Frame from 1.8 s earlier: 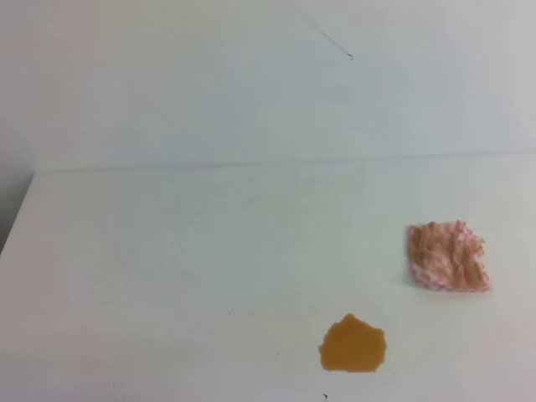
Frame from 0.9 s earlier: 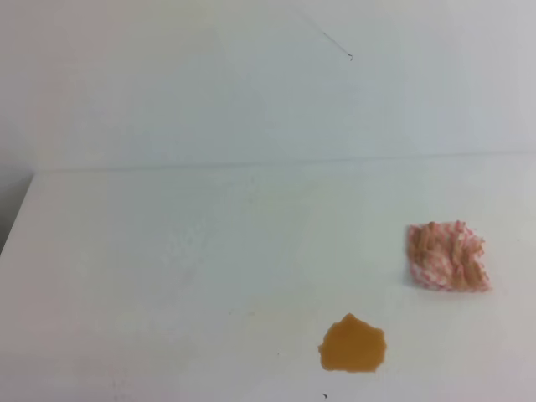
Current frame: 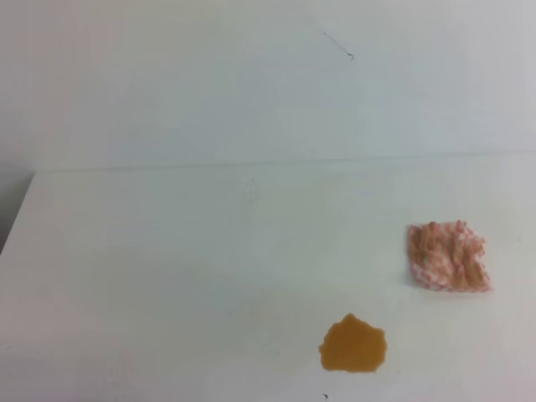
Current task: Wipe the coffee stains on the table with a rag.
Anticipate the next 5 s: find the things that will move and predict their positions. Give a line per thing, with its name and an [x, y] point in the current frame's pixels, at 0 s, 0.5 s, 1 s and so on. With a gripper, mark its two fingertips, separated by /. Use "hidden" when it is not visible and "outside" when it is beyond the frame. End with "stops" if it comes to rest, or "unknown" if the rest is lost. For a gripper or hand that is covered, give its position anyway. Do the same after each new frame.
pink checkered rag: [447, 257] [447, 257] [447, 256] [411, 275] [326, 335] [339, 367] [449, 333] [405, 315] [263, 317] [367, 289] [501, 348]
robot's right gripper: outside [455, 225]/[491, 208] [436, 242]/[468, 229] [408, 267]/[412, 265] [305, 339]/[308, 336] [333, 360]/[335, 358] [479, 322]/[481, 321] [427, 296]/[429, 296] [273, 304]/[274, 303] [354, 275]/[355, 274] [479, 314]/[481, 313]

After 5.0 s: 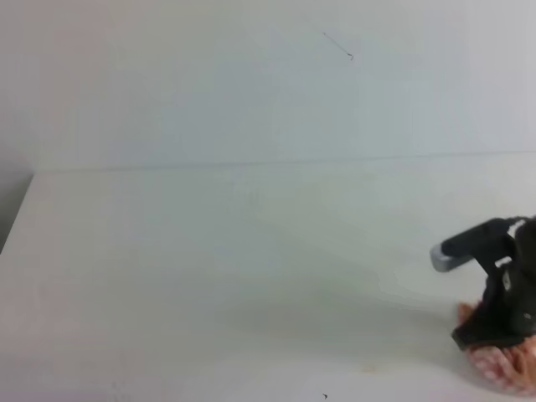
pink checkered rag: [501, 348] [430, 302] [387, 278] [385, 289] [383, 300] [382, 304] stops
robot's right gripper: [479, 314]/[481, 313] [411, 285]/[413, 283] [370, 262]/[383, 256] [390, 207]/[426, 189] outside outside outside outside outside outside outside

